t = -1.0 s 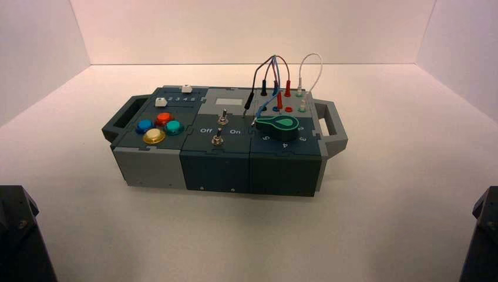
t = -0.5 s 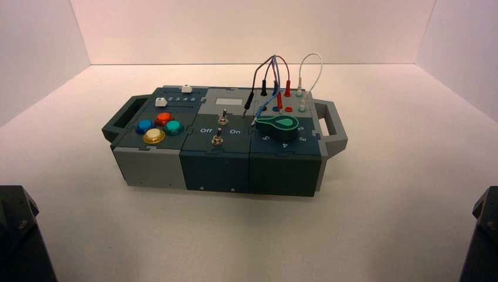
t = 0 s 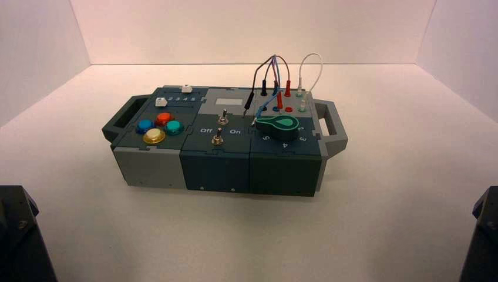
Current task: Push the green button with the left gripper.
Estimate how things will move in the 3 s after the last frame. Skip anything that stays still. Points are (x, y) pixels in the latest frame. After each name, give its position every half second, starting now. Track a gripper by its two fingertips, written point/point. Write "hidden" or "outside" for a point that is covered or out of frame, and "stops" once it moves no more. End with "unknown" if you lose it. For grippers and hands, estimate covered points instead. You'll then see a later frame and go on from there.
robot's left gripper: outside outside (135, 16)/(136, 16) (156, 56)/(156, 56) (168, 85)/(168, 85) (175, 107)/(175, 107) (180, 118)/(180, 118)
robot's right gripper: outside outside outside outside (329, 12)/(329, 12) stops

